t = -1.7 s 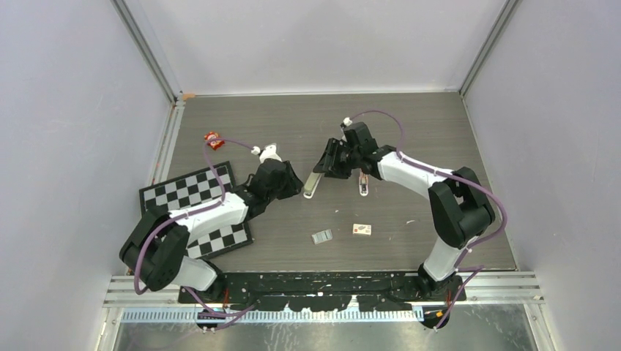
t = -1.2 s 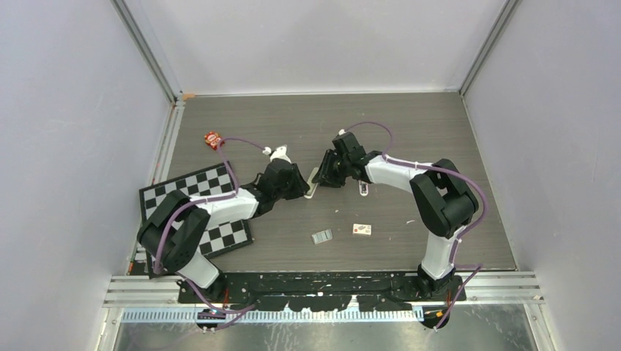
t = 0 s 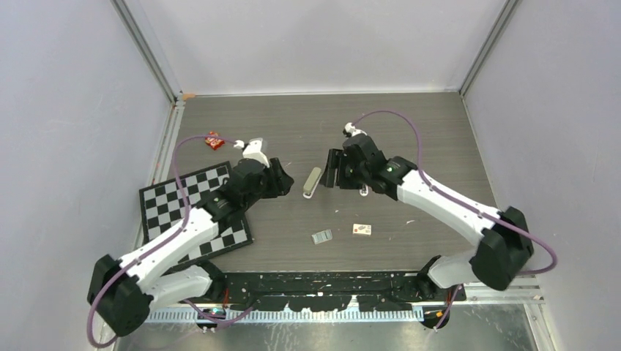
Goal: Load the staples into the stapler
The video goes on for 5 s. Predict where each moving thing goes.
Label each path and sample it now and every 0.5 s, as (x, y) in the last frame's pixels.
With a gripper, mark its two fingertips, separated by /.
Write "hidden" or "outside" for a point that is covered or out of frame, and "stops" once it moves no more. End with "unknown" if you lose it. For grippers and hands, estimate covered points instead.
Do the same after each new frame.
robot's left gripper: (280, 181)/(292, 179) (271, 204)/(284, 204) (281, 230)/(289, 229) (283, 230)/(291, 229) (284, 230)/(291, 229) (283, 230)/(291, 229) (283, 230)/(291, 229) (283, 230)/(290, 228) (285, 229)/(291, 228) (299, 226)/(303, 225) (309, 223)/(312, 222)
robot's right gripper: (321, 182)/(338, 183) (321, 219)/(337, 216) (323, 230)/(335, 226) (325, 232)/(335, 228) (326, 231)/(337, 227) (325, 231)/(336, 227) (325, 231)/(337, 227) (330, 231)/(340, 227) (330, 224)/(339, 222) (316, 228)/(327, 228) (314, 226)/(324, 228)

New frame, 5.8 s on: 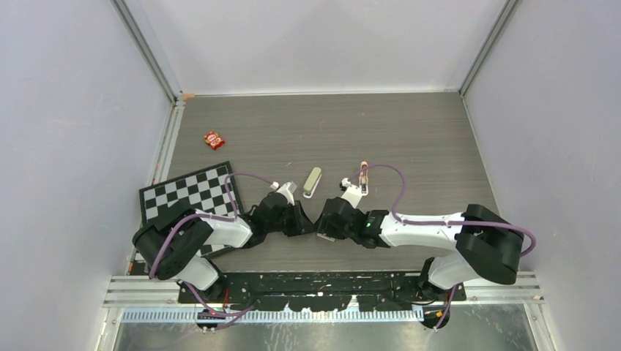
robot's right gripper: (315, 225)/(325, 228) (317, 227)/(326, 229) (320, 229)/(329, 231) (324, 230)/(332, 231) (322, 229)/(329, 230) (322, 229)/(328, 230) (322, 230)/(329, 230) (324, 230)/(331, 230) (326, 229)/(334, 229) (326, 233)/(334, 233) (332, 232)/(339, 232)

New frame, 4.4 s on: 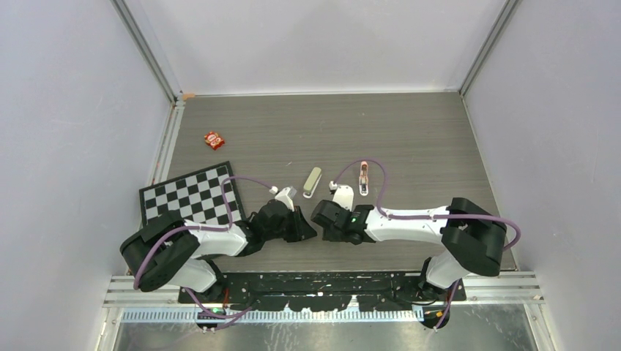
robot's left gripper: (314, 232)/(316, 232) (314, 232)/(316, 232) (313, 232)/(316, 232) (318, 235)/(320, 234) (325, 233)/(326, 233) (325, 232)/(326, 232) (325, 233)/(326, 232) (326, 234)/(327, 234) (324, 233)/(325, 233) (293, 218)/(305, 218) (259, 214)/(285, 215)

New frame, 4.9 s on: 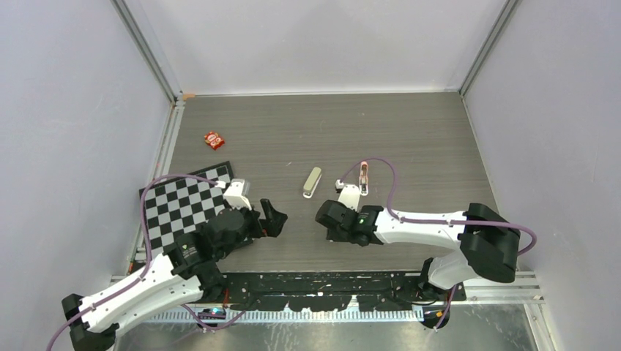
robot's left gripper: (261, 213)/(286, 215) (255, 216)/(281, 217) (253, 217)/(280, 218) (253, 217)/(279, 218) (250, 217)/(276, 219) (245, 217)/(272, 219) (238, 210)/(266, 215) (234, 209)/(264, 218) stops
robot's right gripper: (330, 231)/(337, 232) (332, 233)/(340, 233) (332, 233)/(339, 233) (332, 232)/(337, 232) (331, 225)/(336, 225) (356, 189)/(361, 189) (365, 179)/(369, 179) stops

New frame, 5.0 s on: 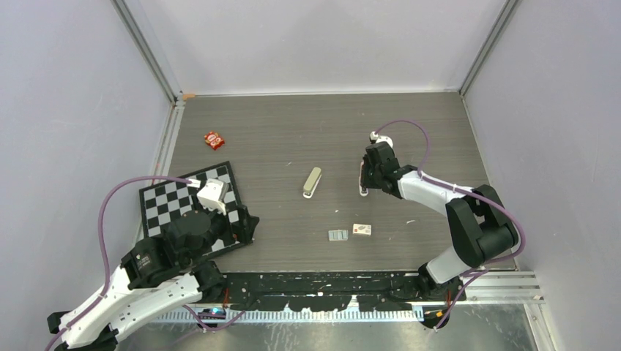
robot's left gripper: (230, 208)/(259, 217) (229, 208)/(259, 216) (229, 208)/(258, 217) (228, 208)/(257, 216) (228, 208)/(257, 216) (228, 208)/(257, 216) (226, 207)/(256, 214) (275, 187)/(298, 193) (322, 162)/(335, 163) (341, 157)/(349, 157) (351, 162)/(357, 162)
robot's right gripper: (363, 180)/(368, 180) (363, 182)/(367, 182) (363, 182)/(368, 182) (363, 182)/(367, 183) (363, 182)/(367, 183) (363, 182)/(368, 183) (363, 180)/(374, 180) (371, 176)/(381, 179) (364, 178)/(373, 182) (365, 185)/(373, 188) (366, 187)/(373, 190)

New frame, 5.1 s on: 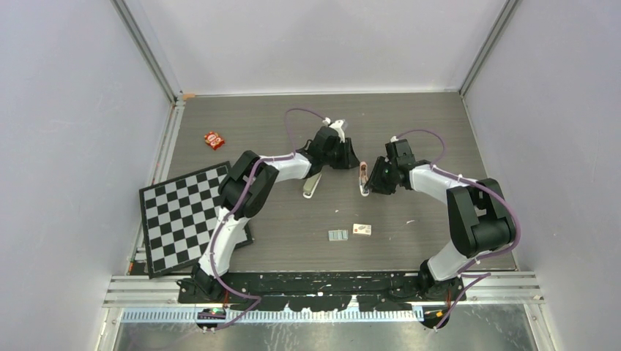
pink stapler: (364, 178) (364, 180) (365, 184) (365, 187) (365, 191) stops
robot's left gripper: (354, 163)/(360, 163) (363, 165)/(367, 165) (364, 170)/(368, 170) (363, 173)/(367, 173) (361, 178)/(366, 179) (358, 174)/(365, 175) (362, 187)/(366, 187) (362, 189)/(365, 189) (358, 188)/(364, 189) (321, 162)/(349, 170) (268, 183)/(294, 193)
robot's right gripper: (366, 187)/(373, 190) (366, 185)/(372, 188) (366, 185)/(373, 188) (369, 187)/(376, 190) (373, 186)/(380, 189) (368, 189)/(374, 192) (367, 192)/(370, 194) (367, 193)/(370, 194) (369, 188)/(377, 192) (381, 171)/(408, 180) (387, 189)/(412, 194)

